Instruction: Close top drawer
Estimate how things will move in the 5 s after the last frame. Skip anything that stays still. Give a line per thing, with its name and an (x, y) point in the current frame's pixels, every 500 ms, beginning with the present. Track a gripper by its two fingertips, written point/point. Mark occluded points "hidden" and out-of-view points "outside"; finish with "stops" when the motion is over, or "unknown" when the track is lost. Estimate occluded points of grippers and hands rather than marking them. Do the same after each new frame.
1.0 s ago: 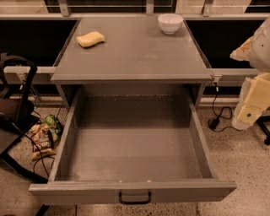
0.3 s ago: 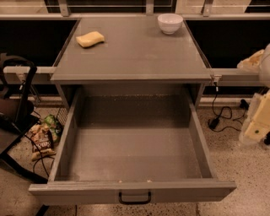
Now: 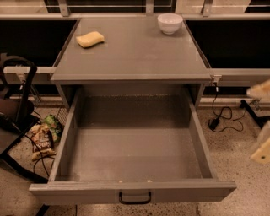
gray drawer with black handle: (133, 144) (133, 144) (133, 144) (133, 144) (133, 144) (133, 140) (133, 136) (133, 132) (134, 128) (132, 121) (132, 117)
white gripper with yellow fingers: (248, 92)/(252, 157) (246, 170)/(248, 190) (234, 214)/(235, 214) (215, 214)/(216, 214) (198, 208)/(198, 213) (192, 196)/(192, 202) (189, 188)/(189, 194) (187, 182)/(187, 187) (184, 175)/(185, 180) (181, 163)/(181, 168) (181, 156)/(181, 160)

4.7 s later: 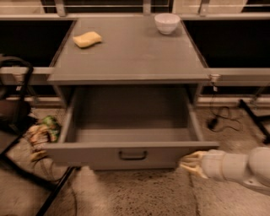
gray drawer with black handle: (131, 119) (132, 115) (133, 111) (133, 108) (132, 105) (132, 103) (132, 101) (132, 100) (132, 97) (132, 93) (132, 93)
white gripper with yellow fingers: (180, 159)/(180, 165) (182, 154)/(181, 158) (183, 148)/(183, 151) (184, 137)/(183, 140) (184, 130)/(184, 134) (184, 125)/(184, 128) (185, 122)/(185, 125) (185, 120)/(186, 123) (191, 111)/(185, 134) (196, 103)/(183, 142) (193, 106)/(182, 138)

